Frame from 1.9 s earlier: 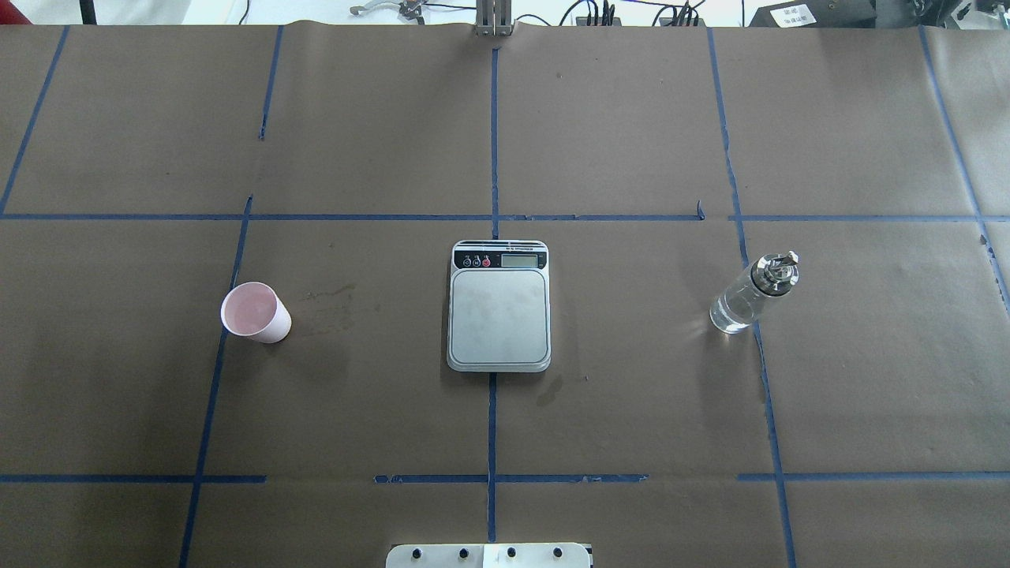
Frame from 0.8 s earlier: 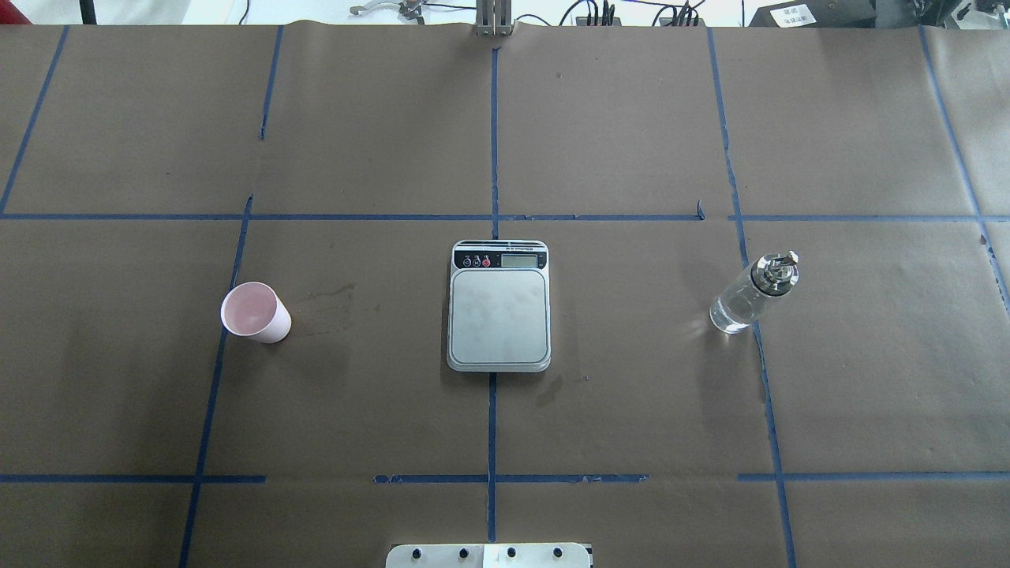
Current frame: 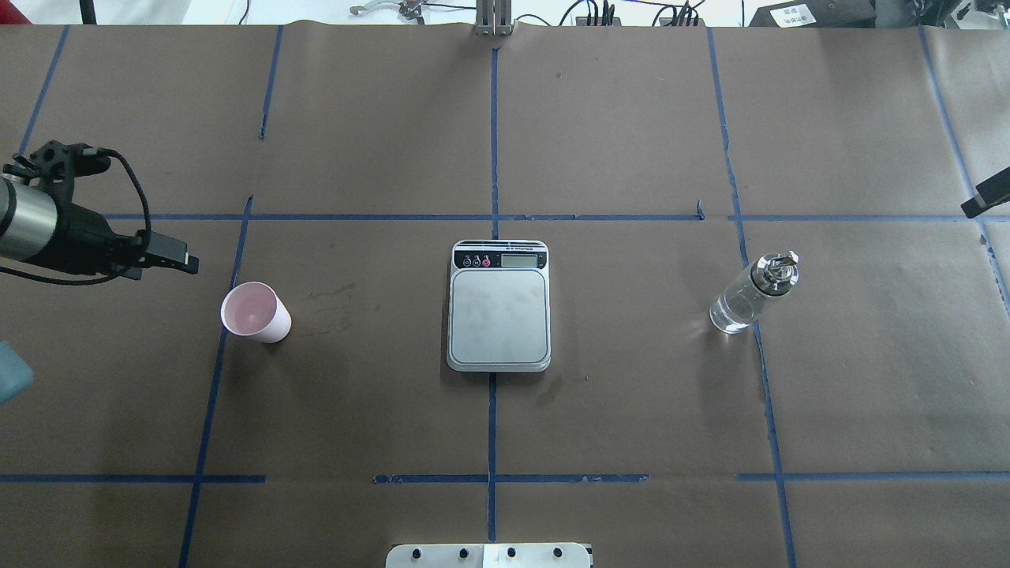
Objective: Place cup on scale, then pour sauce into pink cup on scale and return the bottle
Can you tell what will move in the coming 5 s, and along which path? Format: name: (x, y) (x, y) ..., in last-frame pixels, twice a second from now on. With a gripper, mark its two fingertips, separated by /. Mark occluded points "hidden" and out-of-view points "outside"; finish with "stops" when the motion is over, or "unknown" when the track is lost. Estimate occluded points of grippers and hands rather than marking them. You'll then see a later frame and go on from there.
pink cup: (256, 312) (256, 312) (256, 312) (256, 312) (284, 300) (372, 270) (453, 282) (505, 292) stops
robot's left gripper: (137, 270)/(190, 265) (180, 290)/(233, 285) (196, 311)/(246, 308) (219, 319)/(250, 318) (255, 306)/(257, 306) (358, 257)/(360, 256) (459, 269)/(461, 268) (474, 293)/(477, 293) (473, 295)/(475, 295) (475, 296)/(479, 295) (447, 294)/(492, 286)
robot's right gripper: (966, 213)/outside (964, 214)/outside (963, 214)/outside (963, 214)/outside (962, 214)/outside (957, 214)/(1004, 205) (955, 211)/(1002, 201) (957, 212)/(1004, 201) (957, 212)/(1004, 201) (956, 211)/(1002, 199) (939, 208)/(985, 196)

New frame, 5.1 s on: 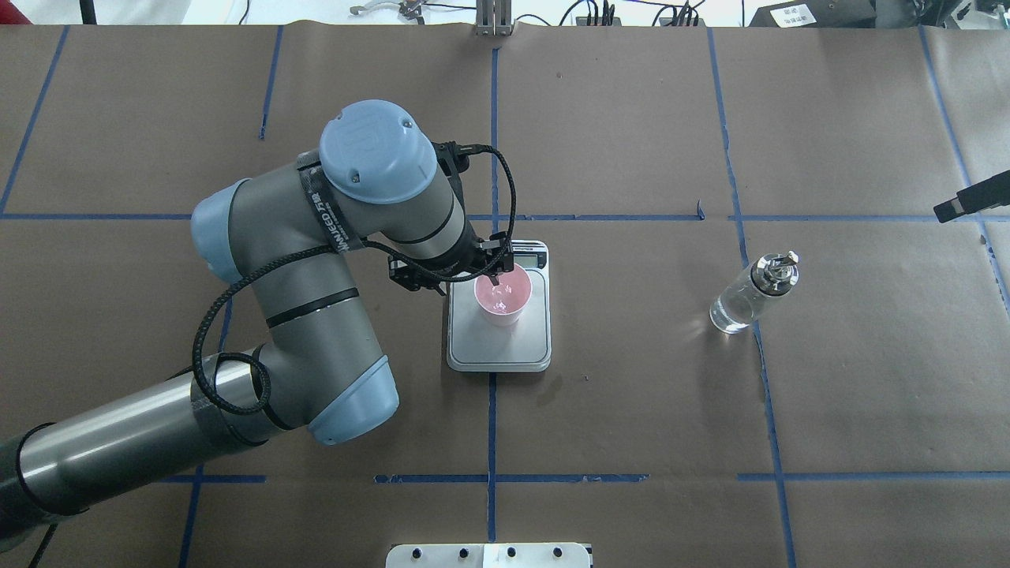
robot's left gripper: (443, 286)/(491, 278) (402, 270)/(450, 259) (333, 214)/(382, 206) (242, 199)/(293, 197) (226, 194)/(285, 193) (228, 192)/(288, 191) stops
robot's right gripper: (937, 217)/(983, 203) (882, 274)/(931, 270) (798, 334)/(856, 336) (736, 356)/(796, 356) (728, 316)/(788, 316) (731, 307)/(791, 305) (734, 313)/(795, 309) (727, 314)/(788, 310) (718, 316)/(777, 308) (725, 301)/(785, 294) (720, 287)/(780, 280)

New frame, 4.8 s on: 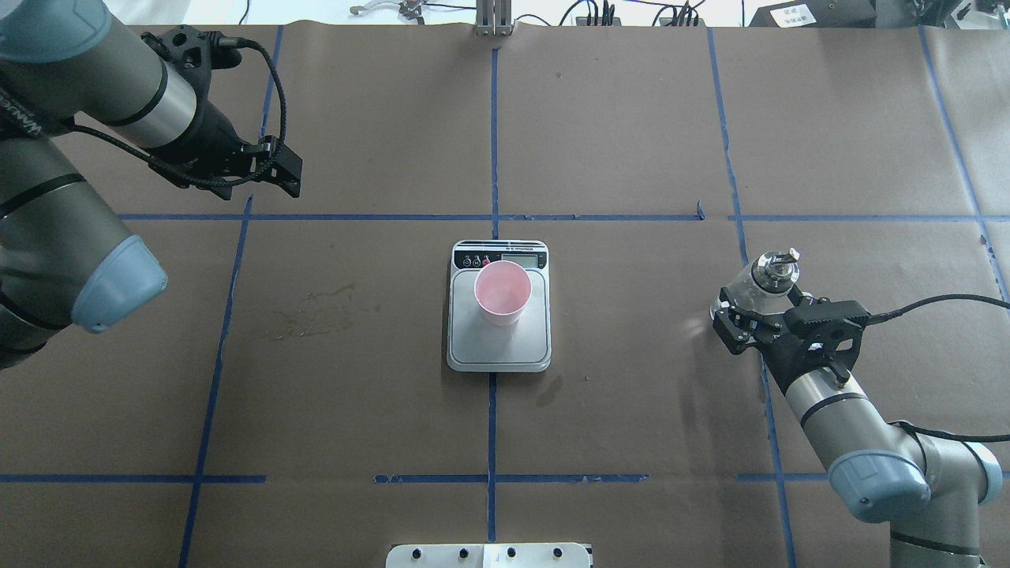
clear glass bottle with metal spout: (754, 292) (754, 290) (747, 282) (732, 271) (690, 258) (646, 248) (624, 248) (627, 260) (628, 263) (628, 261) (631, 249)
robot's right gripper: (724, 290)/(783, 283) (720, 283)/(777, 276) (717, 274)/(758, 269) (702, 261)/(744, 253) (657, 250)/(700, 240) (602, 243)/(644, 226) (602, 248)/(635, 219) (615, 268)/(636, 233) (621, 272)/(630, 234) (624, 268)/(627, 230) (629, 255)/(628, 217)

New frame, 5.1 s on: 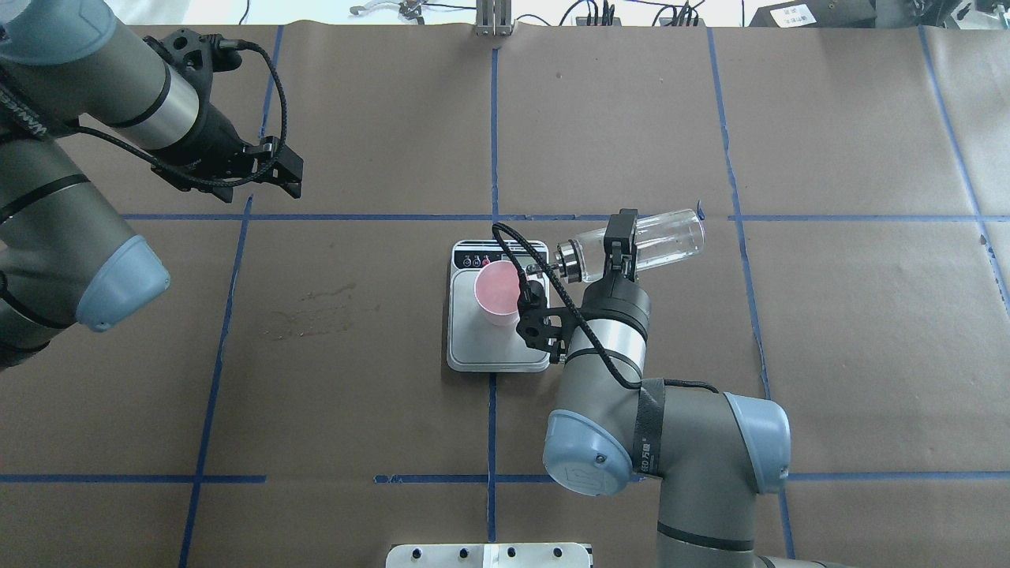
clear glass bottle with metal spout: (631, 246) (634, 239) (636, 234) (638, 229) (639, 229) (637, 237) (636, 242) (634, 247) (659, 252) (732, 259) (751, 265)
robot's right gripper: (630, 251)/(628, 214) (634, 241)/(630, 205) (637, 235)/(629, 199) (640, 233)/(630, 197) (638, 230)/(633, 194) (630, 238)/(643, 205) (599, 252)/(636, 230) (577, 250)/(624, 249) (651, 238)/(693, 248) (711, 240)/(752, 251) (721, 249)/(762, 259)

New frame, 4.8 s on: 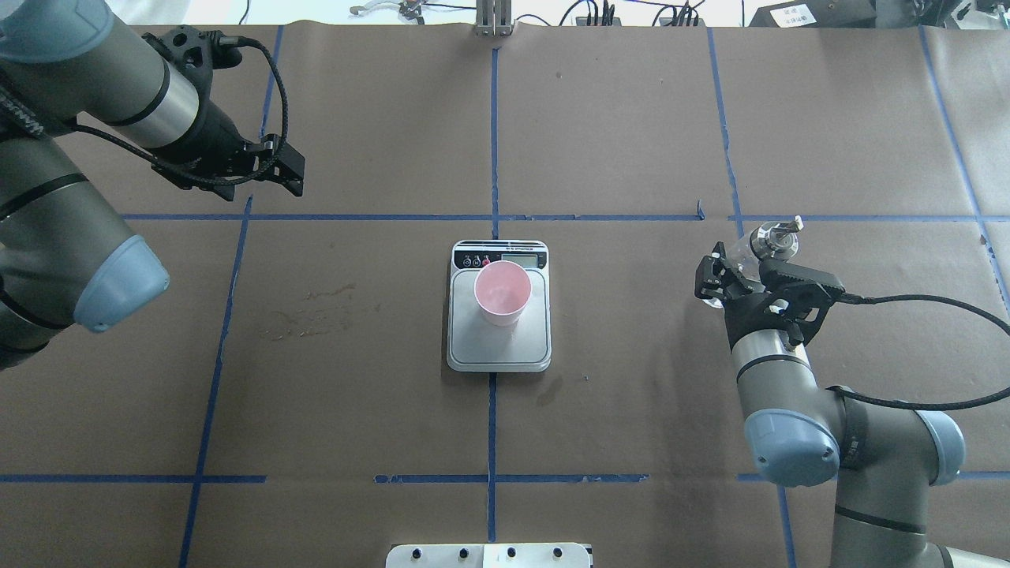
robot's left gripper: (233, 193)/(297, 189) (234, 192)/(297, 189) (234, 192)/(298, 188) (235, 192)/(298, 188) (235, 191)/(299, 188) (234, 189)/(298, 186) (232, 187)/(296, 182) (228, 189)/(292, 184) (217, 191)/(280, 191) (129, 163)/(190, 176) outside/(33, 134)
robot's right gripper: (719, 247)/(760, 257) (725, 251)/(766, 261) (731, 252)/(772, 261) (730, 253)/(775, 263) (722, 255)/(782, 268) (725, 273)/(786, 284) (738, 314)/(802, 320) (814, 349)/(883, 351) (877, 355)/(950, 361) (909, 315)/(986, 316) (944, 277)/outside

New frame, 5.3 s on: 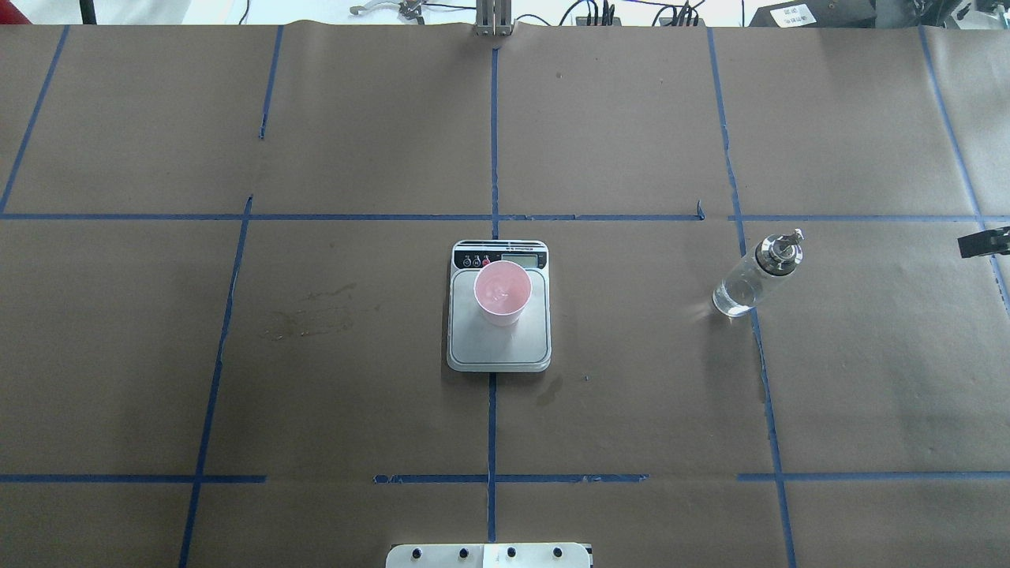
robot's right gripper: (967, 252)/outside outside outside outside outside outside outside outside outside outside outside

